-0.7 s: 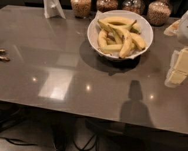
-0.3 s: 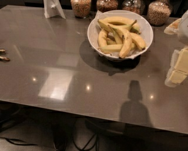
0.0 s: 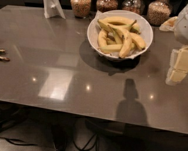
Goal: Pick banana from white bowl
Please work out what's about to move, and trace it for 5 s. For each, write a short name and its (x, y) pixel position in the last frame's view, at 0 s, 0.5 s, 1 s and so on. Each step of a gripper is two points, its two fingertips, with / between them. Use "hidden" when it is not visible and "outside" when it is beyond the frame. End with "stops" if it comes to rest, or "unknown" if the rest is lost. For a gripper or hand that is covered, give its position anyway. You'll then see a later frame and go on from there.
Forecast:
robot gripper: (160, 29)/(170, 84) (148, 23)/(168, 78) (140, 19)/(166, 73) (136, 14)/(164, 69) (120, 9)/(156, 58) (121, 10)/(159, 58) (118, 11)/(157, 55) (113, 13)/(152, 51) (107, 21)/(145, 49) (105, 26)/(139, 47) (111, 27)/(138, 44)

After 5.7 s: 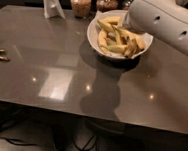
robot gripper: (118, 29)/(137, 40) (122, 24)/(139, 34) (124, 24)/(141, 34) (124, 30)/(141, 39) (124, 33)/(141, 42) (123, 36)/(141, 45) (122, 39)/(140, 48) (123, 40)/(139, 48) (124, 40)/(138, 48) (124, 40)/(137, 47) (125, 40)/(138, 46)

